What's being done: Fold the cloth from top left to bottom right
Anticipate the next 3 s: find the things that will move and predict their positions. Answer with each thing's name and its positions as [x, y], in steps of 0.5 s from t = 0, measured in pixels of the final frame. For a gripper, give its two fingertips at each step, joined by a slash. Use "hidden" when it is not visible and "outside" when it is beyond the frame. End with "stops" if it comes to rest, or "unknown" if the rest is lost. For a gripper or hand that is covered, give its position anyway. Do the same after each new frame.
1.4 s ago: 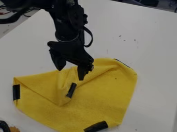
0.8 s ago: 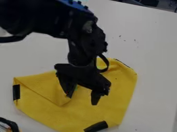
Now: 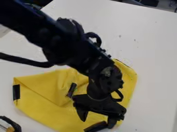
yellow cloth with black tape: [78, 95] [78, 95] [78, 97] [76, 90] [73, 83] [70, 79] [70, 79]
black robot gripper: [84, 121]/[110, 128] [85, 130]/[106, 131] [91, 129]/[101, 131] [85, 102]/[93, 104] [80, 75]/[85, 77] [76, 61]/[82, 63] [74, 47]/[90, 51]

